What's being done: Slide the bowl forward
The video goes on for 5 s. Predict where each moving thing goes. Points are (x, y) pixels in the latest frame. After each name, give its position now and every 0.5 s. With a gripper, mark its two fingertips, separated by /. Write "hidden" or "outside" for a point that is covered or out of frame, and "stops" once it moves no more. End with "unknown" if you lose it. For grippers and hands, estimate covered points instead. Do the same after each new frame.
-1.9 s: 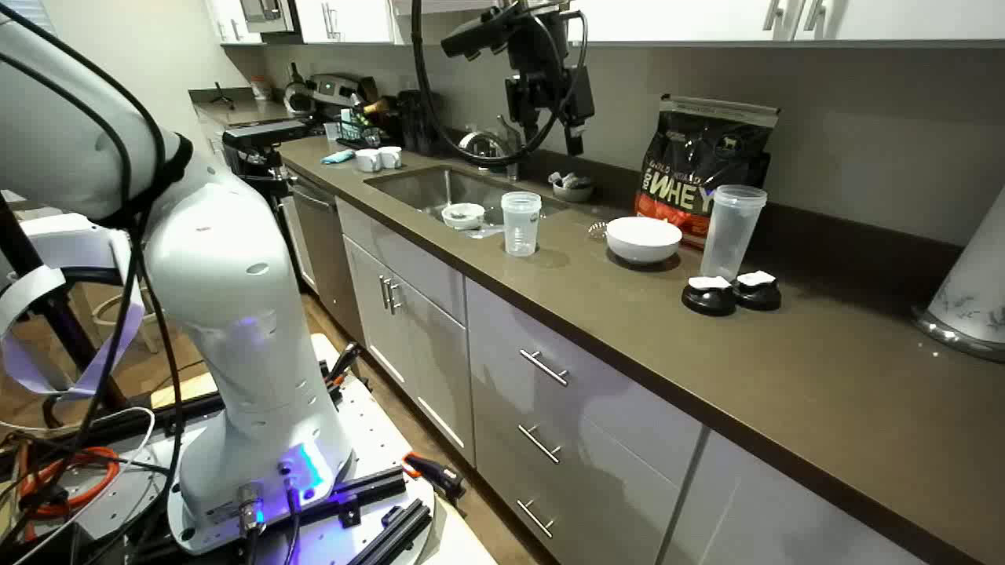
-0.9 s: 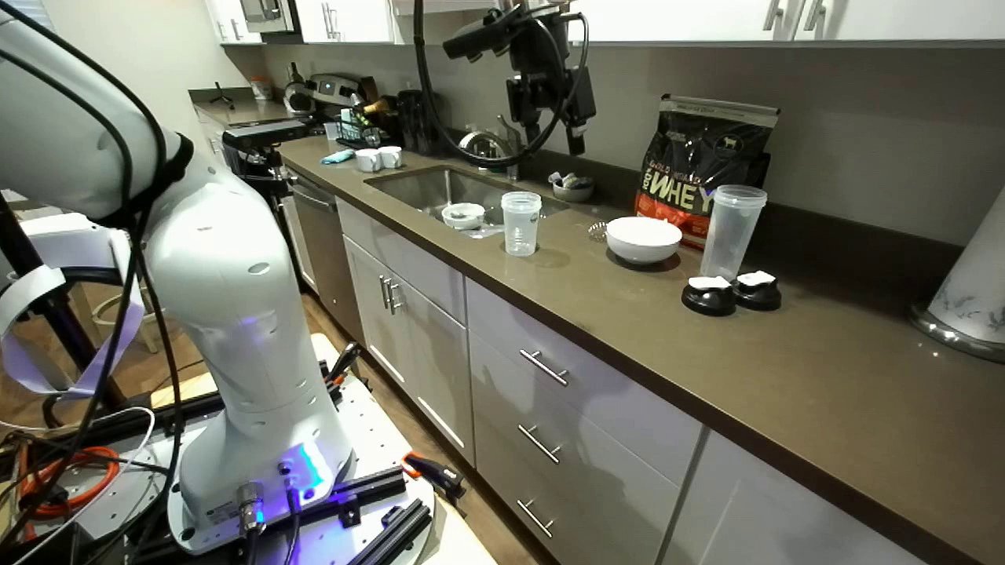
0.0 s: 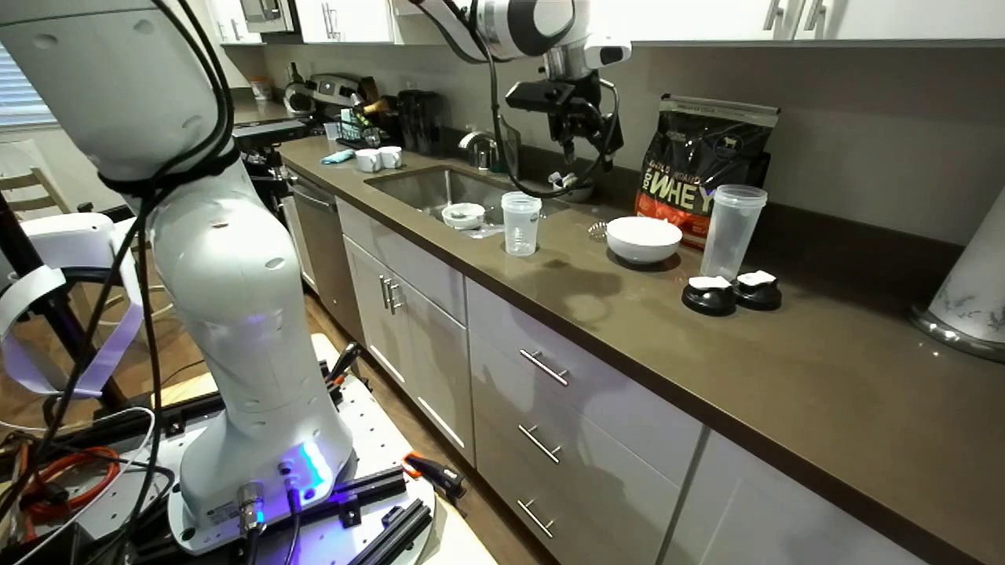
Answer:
gripper: (607, 172)/(573, 163) (622, 178)/(590, 168) (616, 195)/(586, 183) (619, 200)/(589, 189) (619, 201)/(589, 189) (626, 214)/(596, 202) (633, 222)/(604, 211) (641, 228)/(612, 216) (646, 235)/(617, 224) (651, 240)/(622, 228) (651, 243)/(622, 231)

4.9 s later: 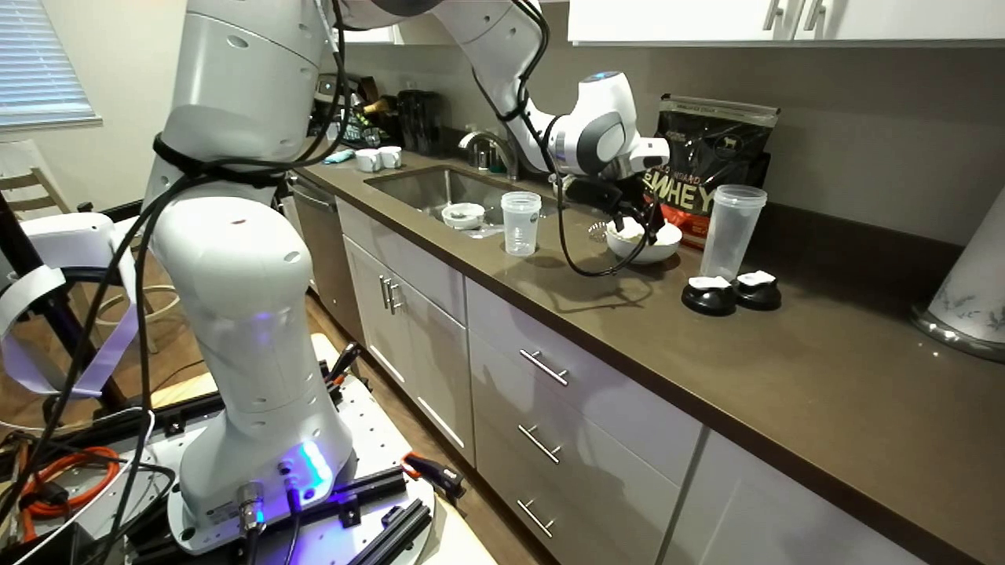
white bowl: (644, 240) (644, 240) (644, 240) (644, 240) (643, 240) (642, 241) (641, 242) (636, 243) (629, 246) (623, 248) (617, 250)
gripper: (651, 243)/(622, 231) (653, 246)/(624, 234) (652, 252)/(623, 240) (654, 251)/(624, 241) (655, 253)/(625, 242) (655, 253)/(624, 242) (653, 254)/(622, 244) (649, 257)/(619, 246) (643, 260)/(613, 249) (635, 265)/(605, 253) (628, 271)/(598, 258)

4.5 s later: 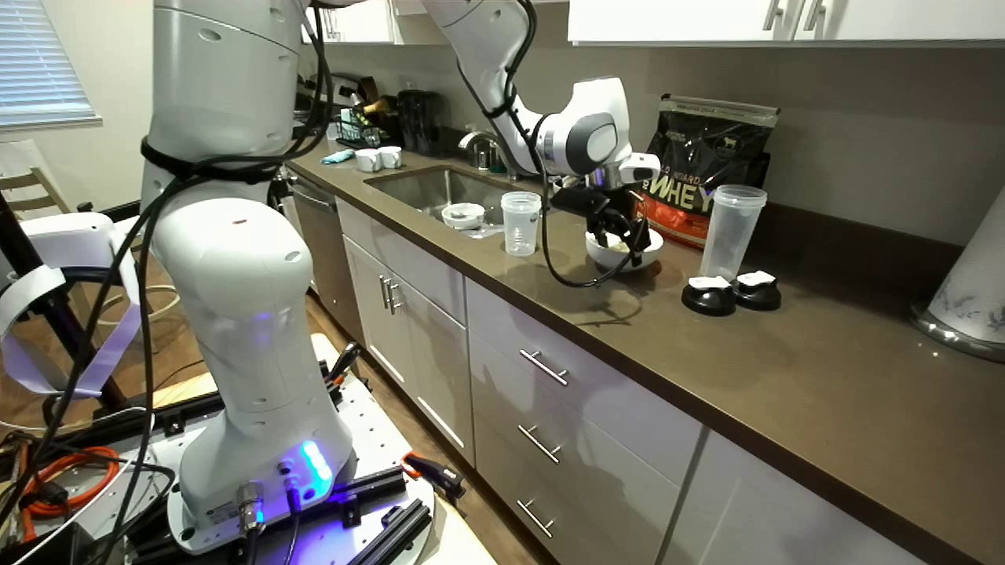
white bowl: (623, 248) (618, 250) (612, 252) (607, 255) (602, 257) stops
gripper: (636, 265)/(606, 253) (628, 270)/(599, 258) (623, 276)/(594, 262) (618, 280)/(589, 266) (614, 286)/(585, 271) (610, 290)/(583, 274) (609, 290)/(581, 274) (611, 284)/(582, 269) (612, 274)/(583, 260) (610, 270)/(581, 256) (599, 256)/(569, 241)

